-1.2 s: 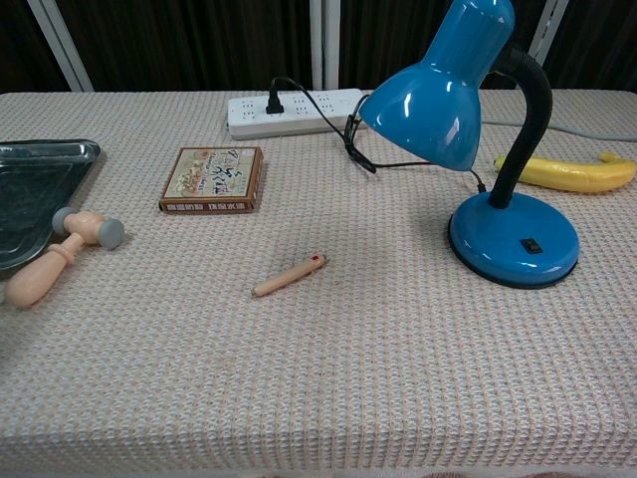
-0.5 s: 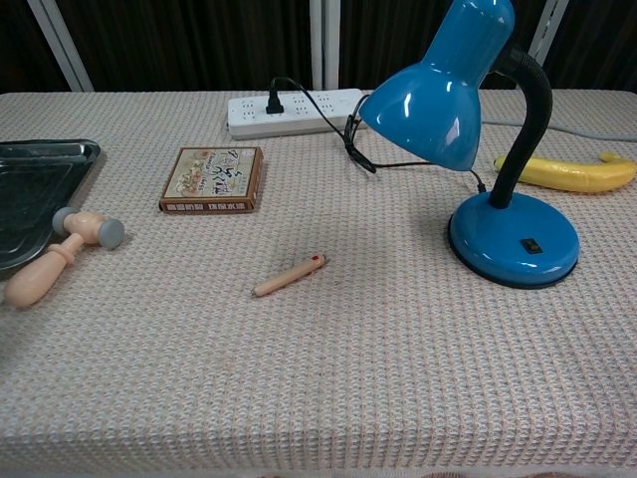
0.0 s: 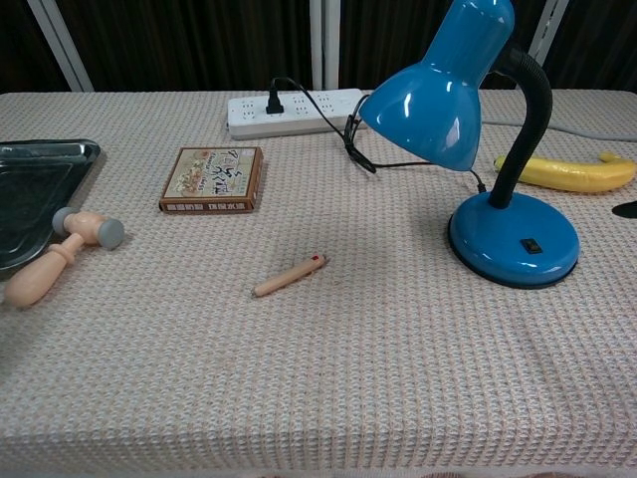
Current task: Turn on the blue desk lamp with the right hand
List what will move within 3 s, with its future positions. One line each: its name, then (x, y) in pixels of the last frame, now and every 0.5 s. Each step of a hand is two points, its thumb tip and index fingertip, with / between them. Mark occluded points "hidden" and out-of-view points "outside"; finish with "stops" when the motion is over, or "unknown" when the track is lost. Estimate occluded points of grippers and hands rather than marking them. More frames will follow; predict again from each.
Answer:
right robot hand: (635, 257)/(613, 210) (628, 283)/(577, 235) (607, 282)/(540, 235) (599, 294)/(529, 244) (602, 305)/(532, 253) (608, 310)/(538, 256) (635, 239)/(599, 189)

